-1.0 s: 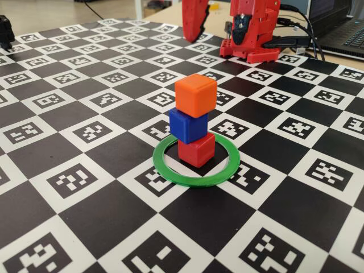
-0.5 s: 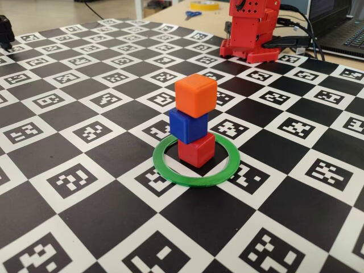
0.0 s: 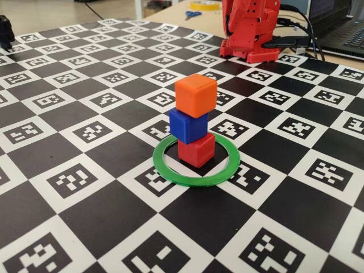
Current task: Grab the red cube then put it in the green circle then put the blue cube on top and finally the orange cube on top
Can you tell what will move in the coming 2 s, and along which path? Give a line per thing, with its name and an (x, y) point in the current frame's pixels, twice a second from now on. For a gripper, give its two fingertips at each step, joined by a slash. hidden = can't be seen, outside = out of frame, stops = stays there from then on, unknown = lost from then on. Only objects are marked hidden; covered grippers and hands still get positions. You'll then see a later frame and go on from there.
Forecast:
red robot gripper: (227, 35)/(230, 34) (204, 62)/(207, 60) (195, 67)/(198, 67) (201, 70)/(205, 69) (201, 70)/(205, 69)

